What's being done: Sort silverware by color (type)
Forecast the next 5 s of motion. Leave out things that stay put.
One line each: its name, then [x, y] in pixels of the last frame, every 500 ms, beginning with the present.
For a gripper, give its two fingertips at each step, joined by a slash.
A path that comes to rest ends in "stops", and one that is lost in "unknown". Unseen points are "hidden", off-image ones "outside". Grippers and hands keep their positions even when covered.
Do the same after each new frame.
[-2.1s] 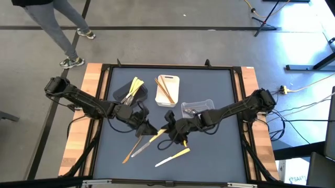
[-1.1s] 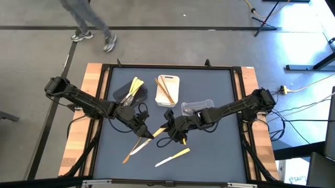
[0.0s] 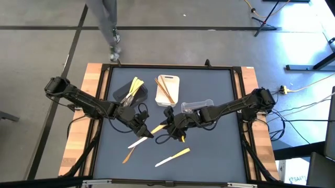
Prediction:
yellow-handled knife: [147, 136] [148, 133] [152, 123] [153, 105] [137, 88] [133, 89] [132, 92] stops
robot's left gripper: [154, 137]/[154, 137] [155, 134]/[155, 134] [158, 125]/[158, 125] [159, 106]/[159, 106] [142, 87]/[143, 88] [137, 88]/[137, 88] [135, 92]/[136, 92] [135, 92]/[136, 92] [134, 91]/[136, 93] stops
robot's right gripper: [162, 128]/[161, 125] [163, 127]/[160, 121] [168, 120]/[166, 114] [180, 114]/[178, 108] [180, 117]/[178, 111] stops

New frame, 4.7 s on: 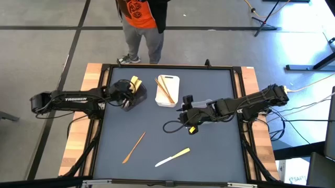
robot's left gripper: [133, 91]/[137, 94] [134, 88]/[137, 90] [140, 97]/[141, 100] [143, 107]/[144, 110] [141, 127]/[143, 131] [135, 142]/[137, 144] [136, 141]/[139, 143] stops

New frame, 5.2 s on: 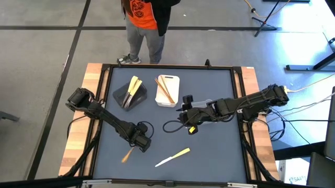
wooden knife: [133, 148] [132, 148] [138, 145] [153, 139] [168, 133] [181, 112] [183, 93] [179, 80] [172, 82] [166, 85] [164, 85]
robot's left gripper: [138, 140]/[140, 141] [139, 140]/[140, 141] [144, 137]/[144, 137] [155, 136]/[156, 137] [173, 127]/[173, 128] [184, 107]/[184, 108] [184, 89]/[185, 89] [179, 72]/[179, 72] [171, 75]/[171, 75] [167, 79]/[168, 79] [164, 79]/[165, 79]
robot's right gripper: [178, 117]/[177, 111] [178, 117]/[177, 111] [178, 117]/[177, 111] [178, 117]/[177, 111] [184, 113]/[184, 106] [192, 112]/[191, 105] [192, 116]/[191, 109] [192, 118]/[191, 111] [186, 125]/[185, 118] [184, 125]/[183, 118] [183, 125]/[182, 118]

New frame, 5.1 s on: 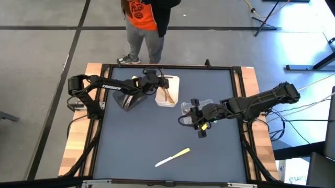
robot's left gripper: [164, 78]/[165, 78] [164, 78]/[164, 78] [164, 80]/[165, 80] [166, 82]/[167, 82] [166, 82]/[167, 82] [166, 82]/[169, 82] [165, 83]/[169, 83] [168, 80]/[171, 81] [166, 84]/[168, 87] [165, 106]/[166, 110] [164, 115]/[164, 120]
robot's right gripper: [183, 125]/[182, 118] [183, 125]/[182, 118] [183, 124]/[182, 117] [183, 124]/[182, 117] [183, 124]/[182, 117] [183, 124]/[182, 117] [183, 124]/[182, 117] [184, 127]/[182, 121] [183, 128]/[181, 121] [184, 145]/[182, 138] [185, 157]/[182, 151]

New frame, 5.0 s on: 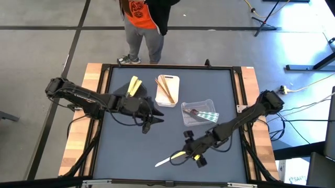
yellow-handled knife: [173, 157] [173, 157] [173, 157] [173, 157] [172, 156] [165, 159] [157, 154] [153, 151] [150, 147] [147, 143] [146, 140]
robot's left gripper: [164, 115]/[164, 120] [164, 116]/[164, 121] [164, 116]/[164, 121] [163, 116]/[164, 121] [163, 116]/[164, 121] [162, 123]/[162, 127] [159, 128]/[159, 131] [159, 133]/[160, 136] stops
robot's right gripper: [185, 157]/[182, 151] [185, 157]/[182, 150] [184, 154]/[182, 148] [184, 154]/[183, 148] [184, 152]/[183, 151] [178, 154]/[177, 152] [169, 145]/[167, 144] [165, 135]/[164, 133] [164, 133]/[163, 131] [159, 132]/[158, 131] [159, 132]/[158, 131]

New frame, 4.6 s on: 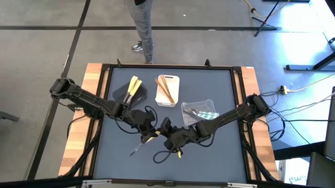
yellow-handled knife: [146, 143] [146, 140] [146, 138] [147, 137] [148, 131] [149, 116] [144, 95] [138, 83] [135, 87] [134, 93] [134, 93]
robot's left gripper: [157, 132]/[158, 136] [157, 133]/[158, 135] [158, 132]/[158, 134] [158, 131]/[158, 133] [158, 127]/[159, 128] [158, 111]/[158, 112] [151, 86]/[152, 88] [143, 72]/[144, 73] [141, 79]/[143, 80] [140, 86]/[141, 87] [139, 86]/[141, 88]
robot's right gripper: [159, 132]/[158, 131] [159, 132]/[158, 131] [159, 133]/[157, 130] [159, 134]/[156, 130] [159, 135]/[156, 131] [167, 126]/[165, 121] [184, 111]/[184, 105] [205, 101]/[206, 94] [208, 106]/[209, 99] [210, 109]/[211, 102] [213, 108]/[214, 103]

